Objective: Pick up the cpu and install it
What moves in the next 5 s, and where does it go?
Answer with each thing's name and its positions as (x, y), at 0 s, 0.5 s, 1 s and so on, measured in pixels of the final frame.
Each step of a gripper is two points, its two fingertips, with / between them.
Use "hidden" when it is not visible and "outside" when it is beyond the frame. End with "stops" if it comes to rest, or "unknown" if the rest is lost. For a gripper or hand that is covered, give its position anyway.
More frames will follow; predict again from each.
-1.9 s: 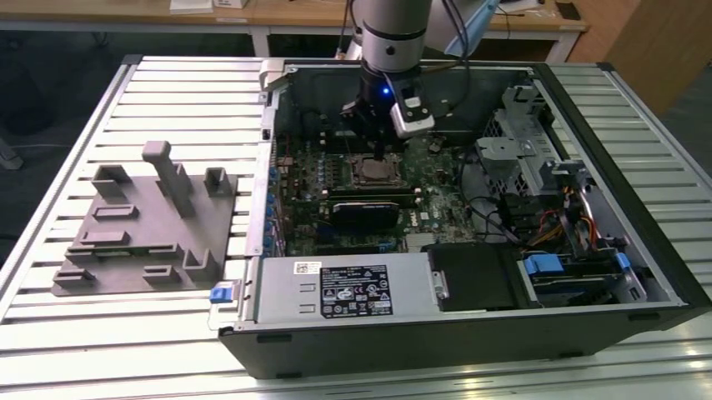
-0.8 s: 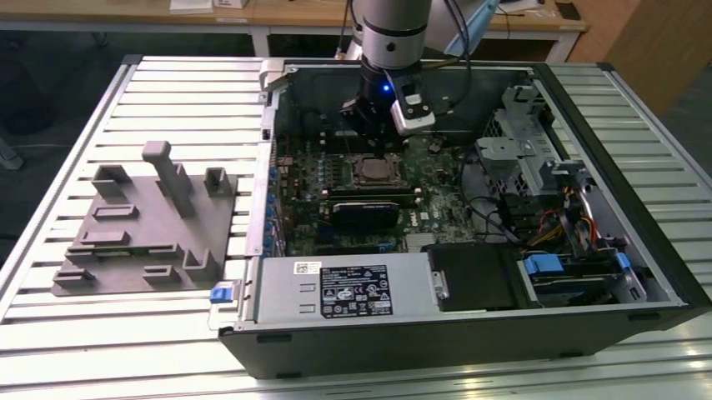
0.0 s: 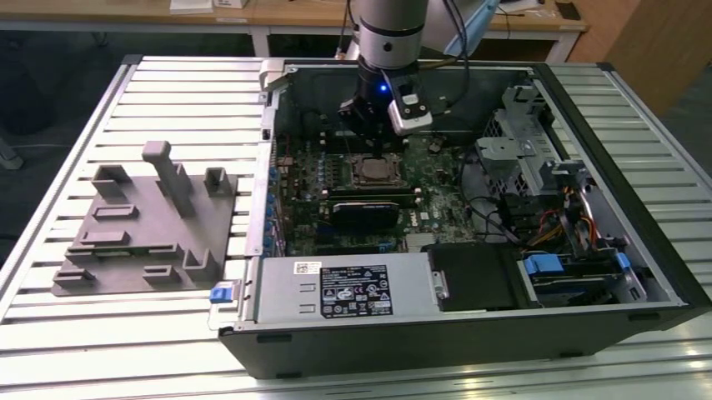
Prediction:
gripper: (378, 161)/(377, 161) (373, 161)/(373, 161) (369, 161)/(368, 161) (364, 161)/(363, 161) (359, 162)/(359, 162) (359, 161)/(358, 161) (359, 158)/(359, 158) (359, 154)/(359, 154) (359, 153)/(359, 153) (354, 153)/(354, 153) (349, 153)/(348, 153)

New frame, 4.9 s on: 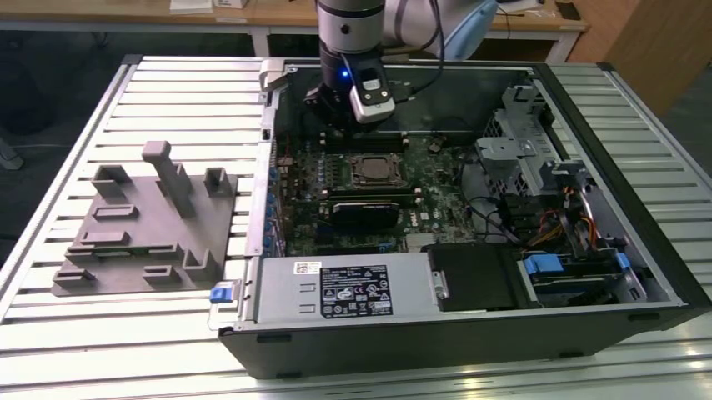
metal CPU socket lever: (347, 144) (347, 144) (347, 144) (347, 144) (347, 144) (347, 144) (347, 144) (348, 145) (355, 145) (362, 145) (369, 145)
gripper: (350, 153)/(349, 153) (345, 153)/(344, 153) (342, 151)/(341, 151) (339, 147)/(339, 147) (337, 141)/(336, 141) (335, 137)/(335, 137) (335, 136)/(334, 136) (337, 136)/(337, 136) (344, 136)/(344, 136) (352, 136)/(352, 136) (361, 136)/(361, 136)

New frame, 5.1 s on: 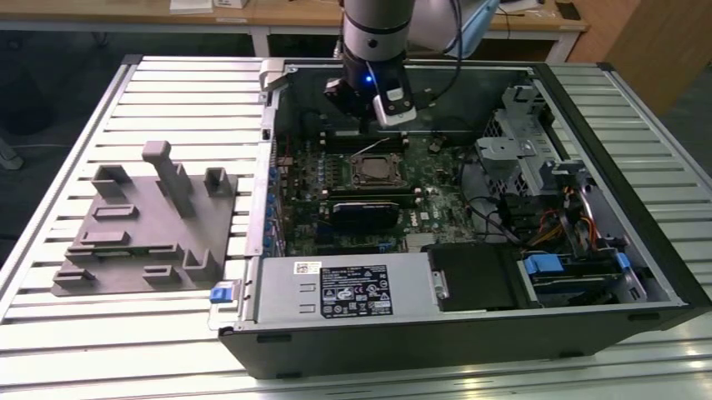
gripper: (363, 136)/(363, 136) (372, 136)/(372, 136) (380, 136)/(379, 136) (380, 136)/(380, 136) (381, 138)/(380, 138) (382, 140)/(382, 140) (383, 142)/(383, 142) (384, 144)/(384, 144) stops

